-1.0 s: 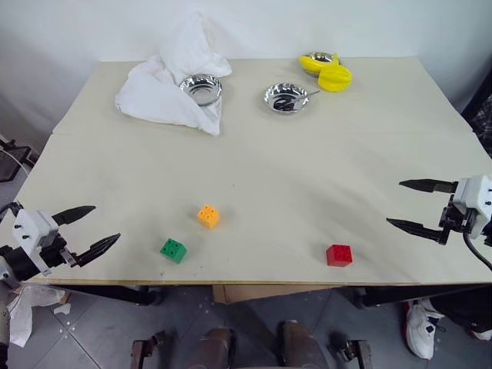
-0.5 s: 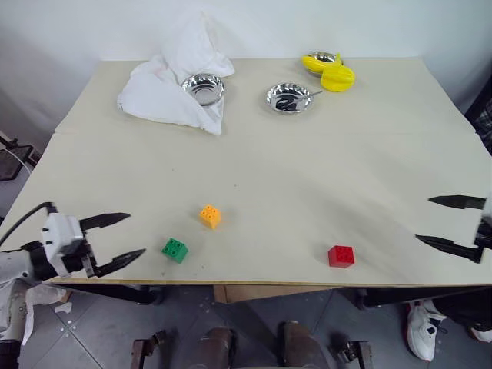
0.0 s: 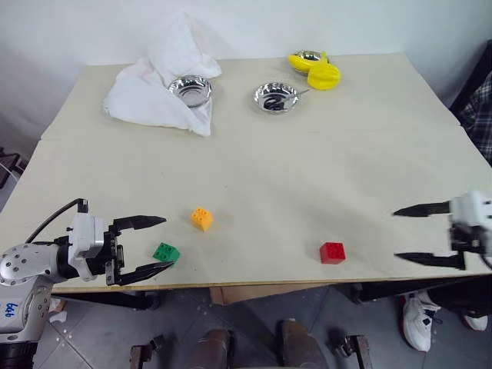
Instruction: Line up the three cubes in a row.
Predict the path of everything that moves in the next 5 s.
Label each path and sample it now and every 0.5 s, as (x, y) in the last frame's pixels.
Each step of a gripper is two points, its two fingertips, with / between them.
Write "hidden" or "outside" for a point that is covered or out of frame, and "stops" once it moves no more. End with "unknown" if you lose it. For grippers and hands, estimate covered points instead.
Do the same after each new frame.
red toy block: (332, 253) (341, 258) (329, 237) (317, 216) (314, 211) (315, 211) (315, 211) (315, 212) (319, 212) stops
green toy block: (166, 254) (174, 252) (172, 254) (170, 255) (170, 255) (171, 253) (171, 252) (171, 253) (173, 249) (181, 234) (228, 218)
orange toy block: (201, 219) (209, 217) (207, 218) (205, 219) (205, 219) (206, 218) (207, 218) (206, 217) (210, 217) stops
left gripper: (167, 220)/(175, 262) (174, 229)/(181, 272) (171, 223)/(181, 265) (169, 217)/(181, 258) (148, 225)/(164, 261) (116, 239)/(136, 268) (85, 254)/(109, 274) (151, 234)/(171, 260) (168, 241)/(188, 255) (176, 232)/(191, 244) (225, 213)/(234, 228)
right gripper: (392, 214)/(394, 254) (331, 240)/(341, 278) (322, 222)/(328, 252) (313, 205)/(315, 225) (322, 201)/(323, 224) (340, 201)/(341, 233) (359, 201)/(359, 241) (345, 201)/(349, 244) (337, 210)/(344, 255) (351, 212)/(355, 255) (363, 216)/(364, 260)

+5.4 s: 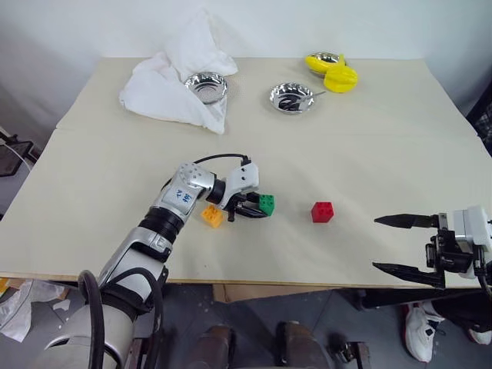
orange toy block: (213, 216) (214, 216) (214, 216) (213, 216) (211, 217) (206, 218) (208, 217) (205, 214) (214, 200) (218, 211) (221, 204)
left gripper: (264, 198)/(268, 215) (268, 199)/(272, 220) (272, 176)/(272, 205) (198, 201)/(208, 230) (105, 240)/(127, 265) (153, 211)/(175, 235) (192, 211)/(207, 227) (198, 211)/(206, 224) (208, 194)/(212, 210) (214, 204)/(215, 220) (217, 198)/(218, 214)
right gripper: (374, 220)/(372, 263) (369, 216)/(366, 259) (361, 210)/(358, 252) (348, 200)/(347, 242) (334, 189)/(336, 231) (338, 195)/(341, 235) (339, 204)/(342, 245) (343, 210)/(346, 252) (362, 219)/(364, 262) (359, 222)/(361, 266) (357, 221)/(359, 264)

